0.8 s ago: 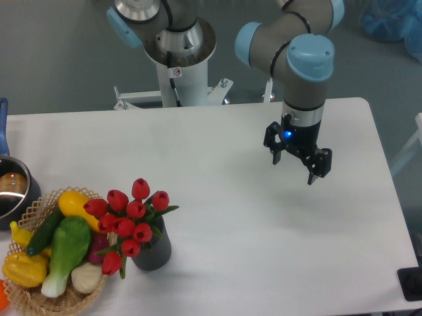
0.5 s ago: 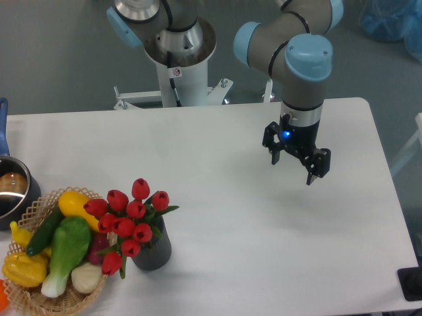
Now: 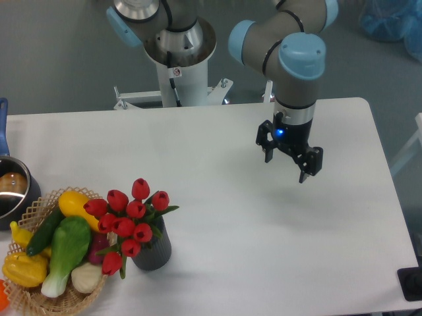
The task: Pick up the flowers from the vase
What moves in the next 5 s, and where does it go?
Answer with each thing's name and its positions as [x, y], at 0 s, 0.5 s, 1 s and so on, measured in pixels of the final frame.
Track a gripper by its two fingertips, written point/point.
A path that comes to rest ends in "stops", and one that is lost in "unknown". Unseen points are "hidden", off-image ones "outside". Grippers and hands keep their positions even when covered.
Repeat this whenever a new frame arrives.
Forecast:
bouquet of red tulips: [131, 227] [131, 227] [131, 227] [131, 227] [131, 227] [129, 226] [127, 225] [133, 224] [147, 206] [160, 189] [175, 171]
gripper: [302, 181]/[270, 162] [268, 180]/[238, 161] [217, 201]/[187, 176] [185, 209]/[157, 178] [165, 221]/[140, 186] [154, 220]/[137, 196] [145, 210]/[145, 210] [151, 208]/[151, 208] [158, 195]/[158, 195] [168, 177]/[168, 177] [178, 161]/[178, 161]

